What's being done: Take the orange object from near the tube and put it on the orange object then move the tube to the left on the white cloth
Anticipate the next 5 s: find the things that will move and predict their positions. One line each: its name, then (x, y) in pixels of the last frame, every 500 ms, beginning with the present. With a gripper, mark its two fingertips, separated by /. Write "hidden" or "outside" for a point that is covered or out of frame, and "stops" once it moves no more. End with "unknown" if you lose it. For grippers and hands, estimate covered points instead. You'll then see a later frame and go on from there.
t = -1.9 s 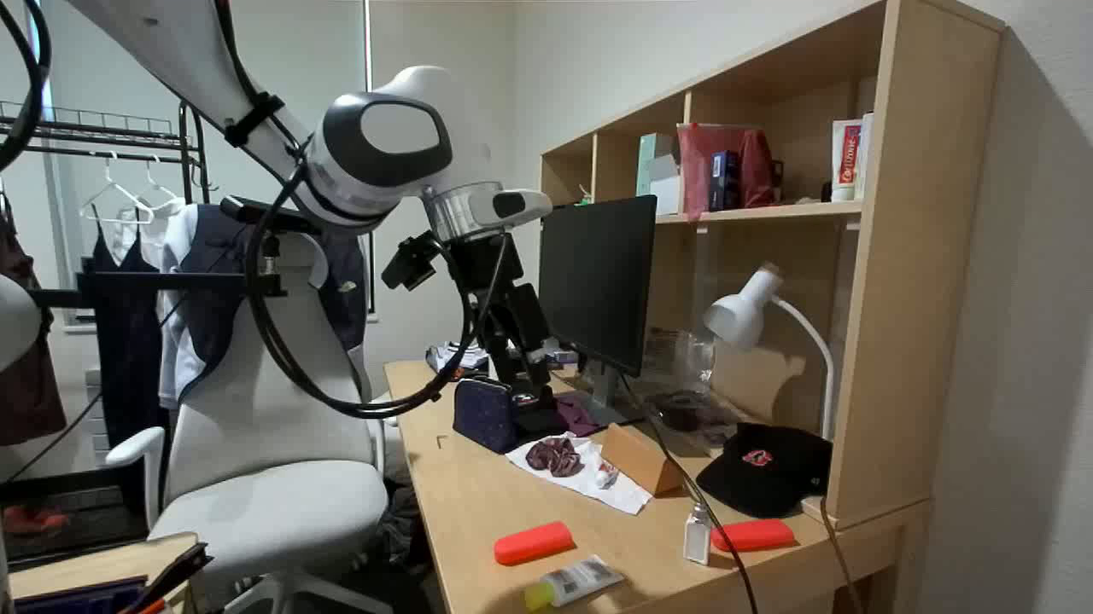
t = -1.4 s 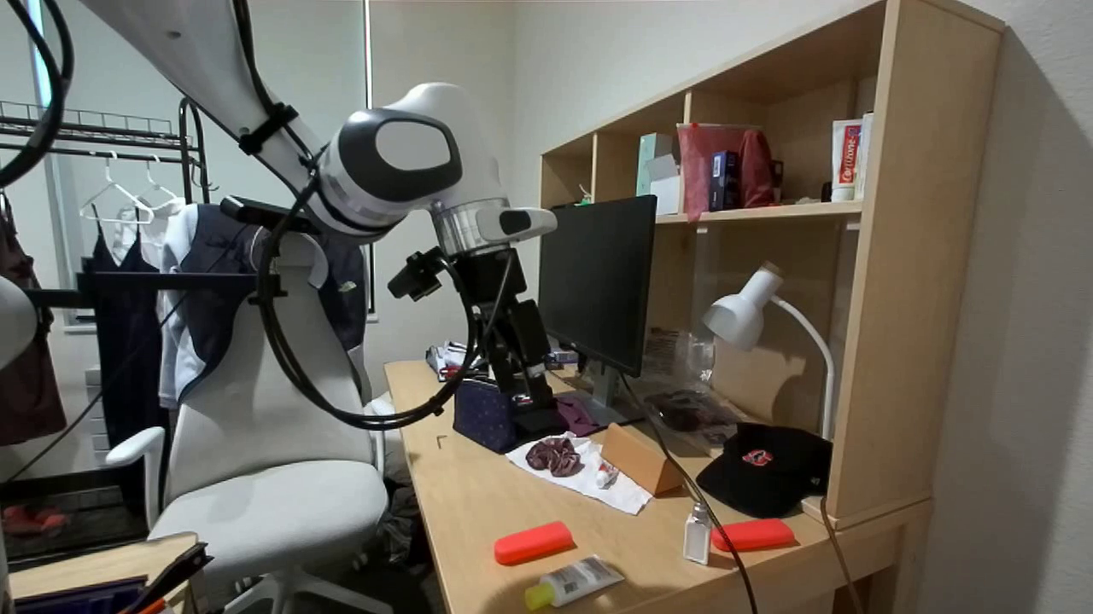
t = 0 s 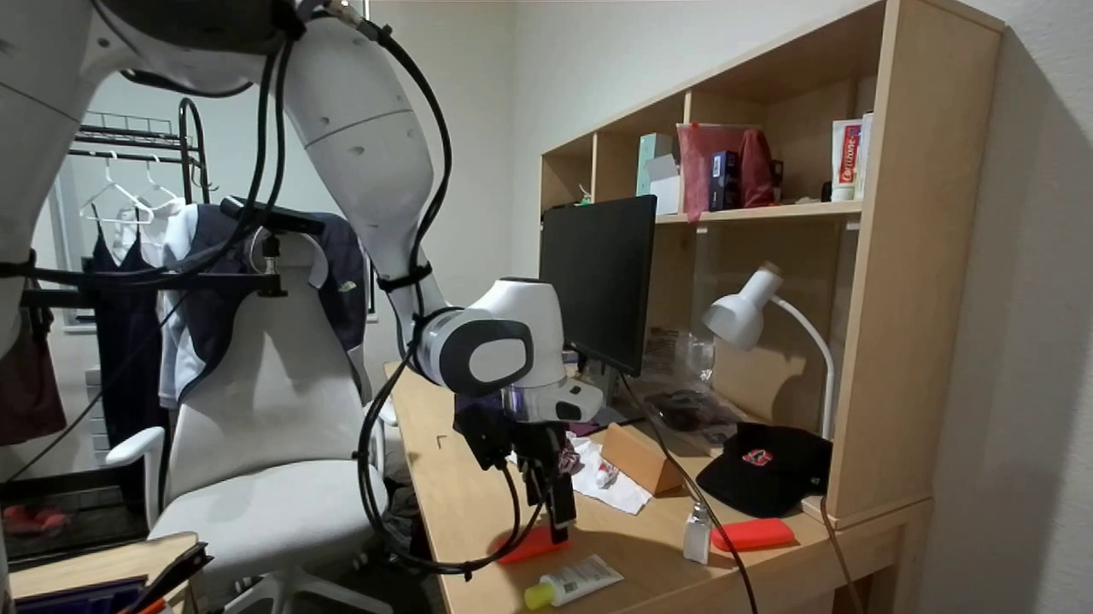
orange oblong case: (533, 544) (533, 544) (538, 537) (575, 509) (611, 480) (649, 458) (695, 463) (726, 473) (740, 488) (750, 501) (757, 513)
gripper: (559, 539)/(536, 505) (568, 547)/(547, 523) (574, 536)/(558, 521) (639, 482)/(618, 473) (655, 459)/(634, 452) (697, 452)/(675, 445) (753, 459)/(729, 451) (763, 462)/(738, 455) (775, 480)/(750, 472) (789, 486)/(764, 477) (796, 504)/(772, 493)

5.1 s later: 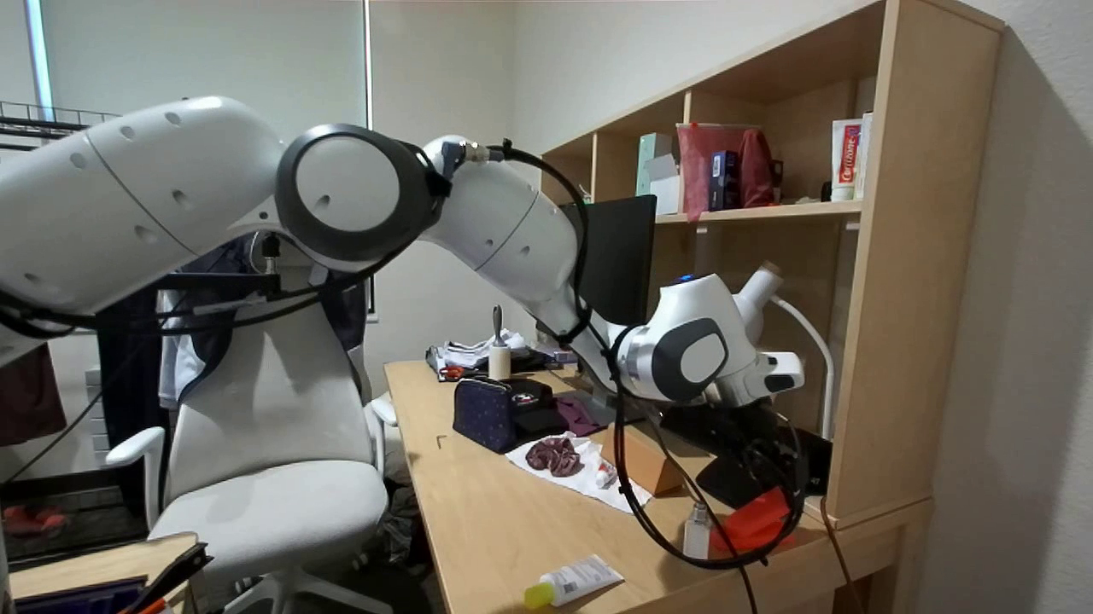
gripper: (796, 505)/(773, 494) (801, 513)/(779, 500) (787, 515)/(767, 501) (771, 513)/(752, 500) (771, 520)/(750, 505) (784, 521)/(745, 493) (818, 452)/(772, 433) (795, 370)/(744, 365) (730, 358)/(683, 354) (616, 407)/(579, 395) (593, 414)/(554, 404)

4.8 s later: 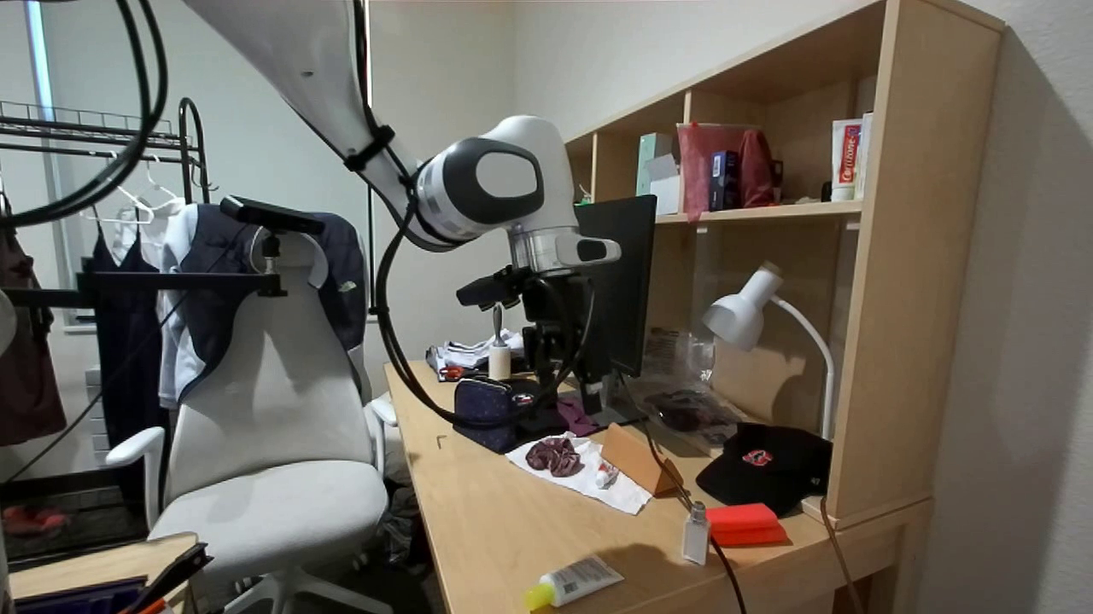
white tube with yellow cap: (574, 582) (574, 582) (574, 582) (574, 582) (574, 582) (575, 582) (589, 588) (592, 572) (578, 508) (572, 467) (572, 443)
gripper: (593, 413)/(554, 404) (589, 424)/(550, 414) (572, 474)/(535, 455) (552, 549)/(521, 516) (555, 592)/(524, 552) outside/(536, 578) (551, 612)/(541, 596) (556, 595)/(548, 584) (557, 524)/(547, 517) (550, 484)/(540, 479) (559, 459)/(549, 455)

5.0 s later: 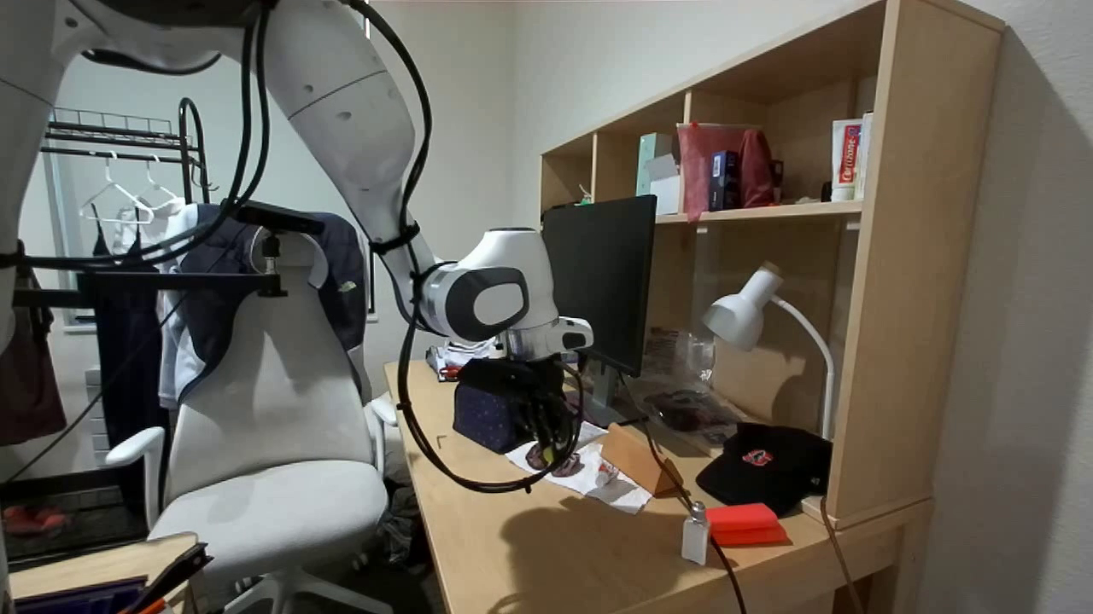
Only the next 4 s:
white tube with yellow cap: (572, 443) (574, 446) (574, 457) (584, 467) stops
gripper: (559, 459)/(549, 455) (561, 466)/(551, 461) (558, 475)/(547, 470) (577, 487)/(565, 483) (595, 480)/(562, 472) (586, 452)/(544, 443) (542, 434)/(508, 427) (502, 449)/(478, 436) (483, 465)/(466, 437)

